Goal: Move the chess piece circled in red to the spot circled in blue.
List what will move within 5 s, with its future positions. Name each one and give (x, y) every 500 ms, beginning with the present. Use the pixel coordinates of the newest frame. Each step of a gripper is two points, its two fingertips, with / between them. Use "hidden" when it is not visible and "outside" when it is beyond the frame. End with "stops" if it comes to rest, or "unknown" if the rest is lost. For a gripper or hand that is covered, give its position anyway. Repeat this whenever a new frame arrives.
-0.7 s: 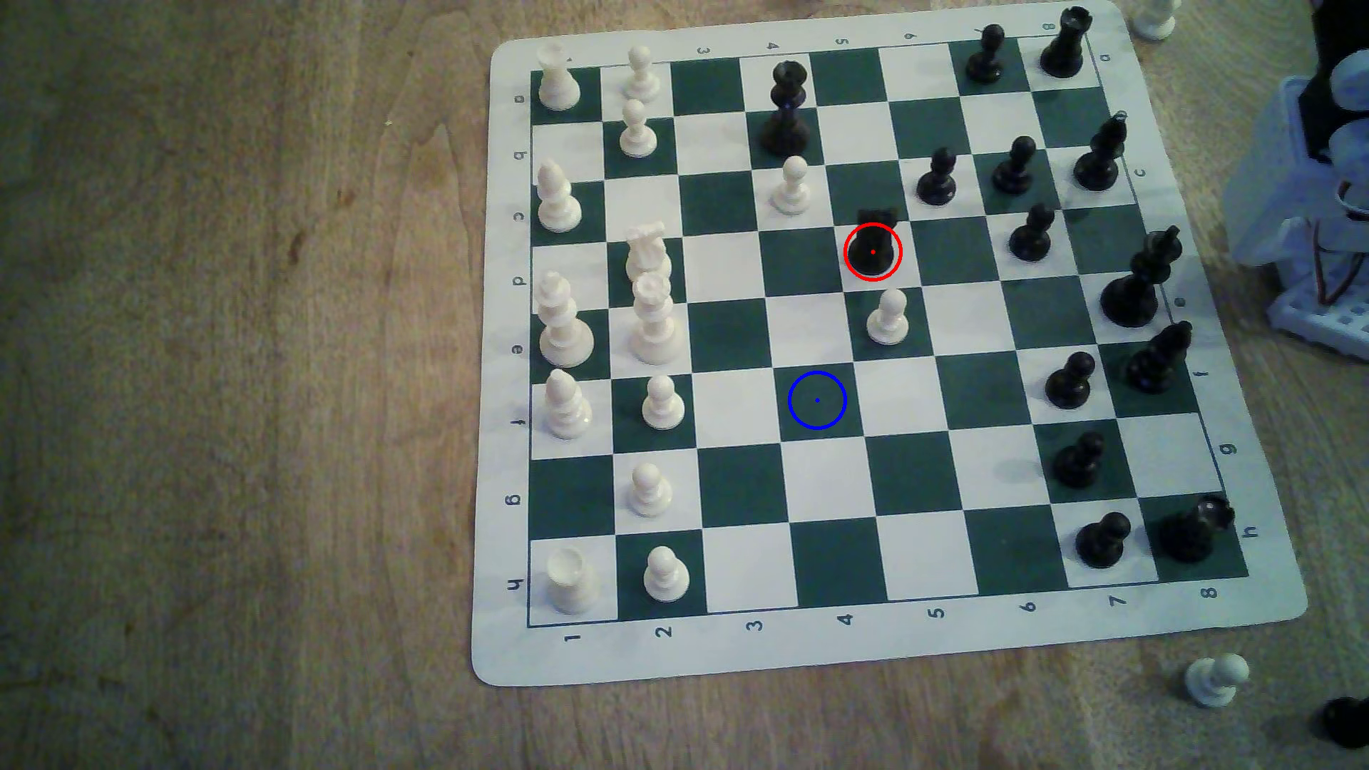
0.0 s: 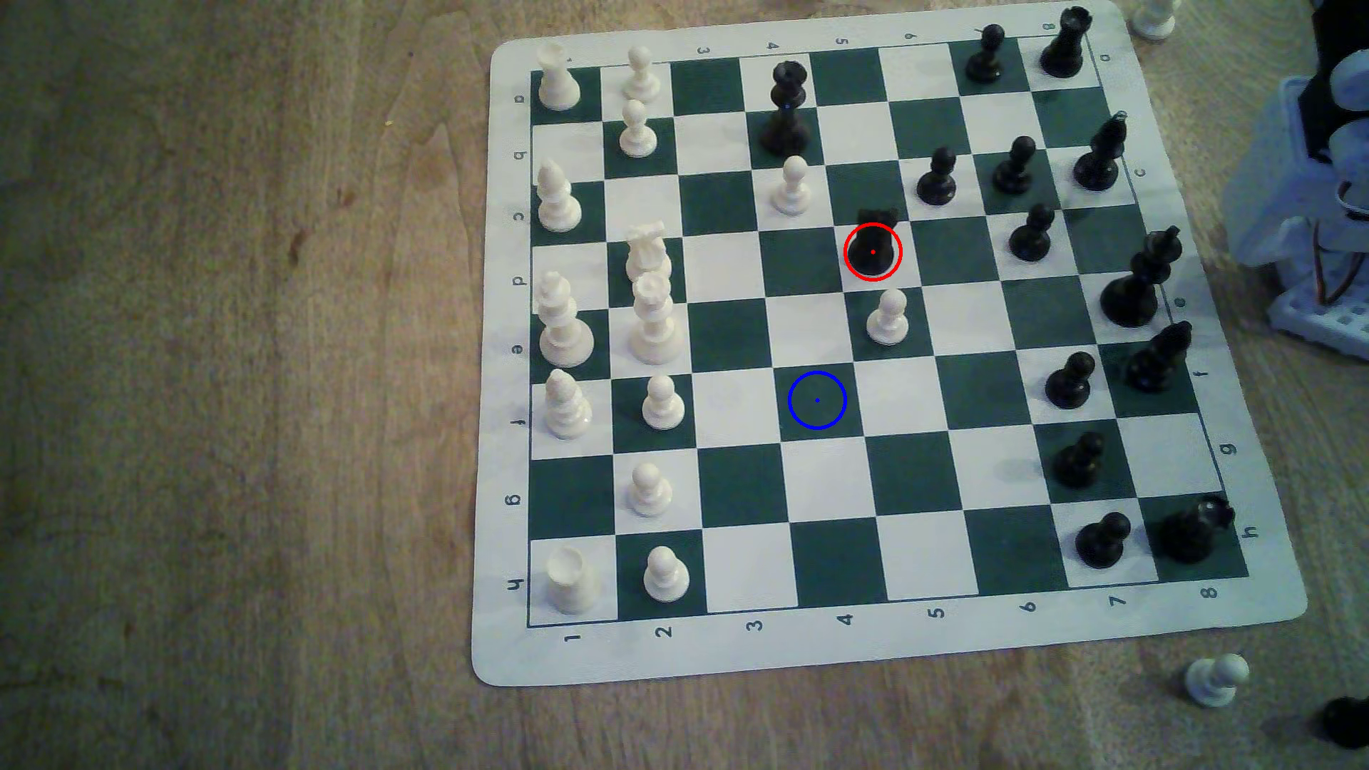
gripper: outside outside outside outside (1039, 136)/(1038, 134) (964, 226)/(959, 206) (922, 250)/(917, 225) (901, 234)/(896, 203) (877, 247)/(874, 222) stops

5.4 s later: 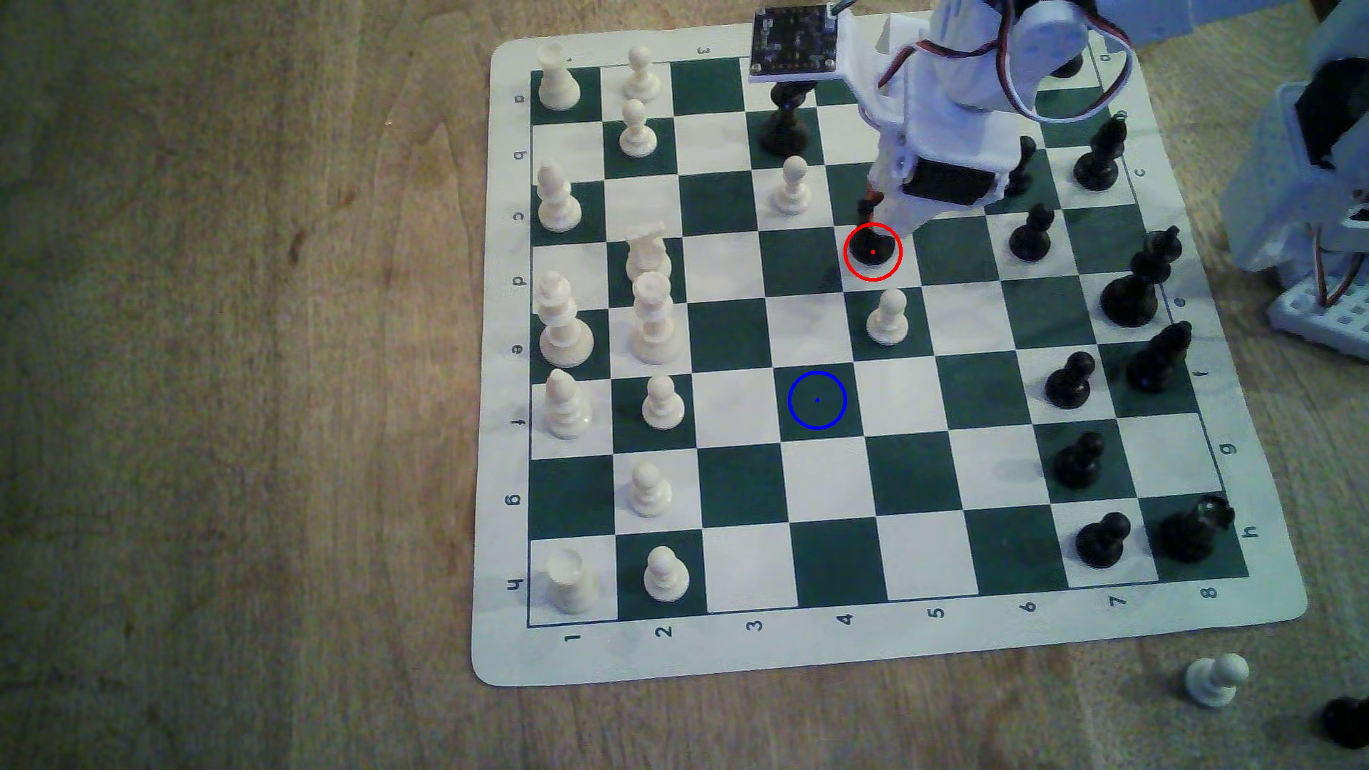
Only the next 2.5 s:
black knight chess piece: (873, 231) (901, 201) (865, 224) (853, 328) (831, 379) (820, 392)
gripper: (876, 254)/(875, 249) (896, 226)/(895, 221) (876, 234)/(875, 228) (863, 358)/(862, 352) (843, 404)/(841, 398) (837, 416)/(836, 410)

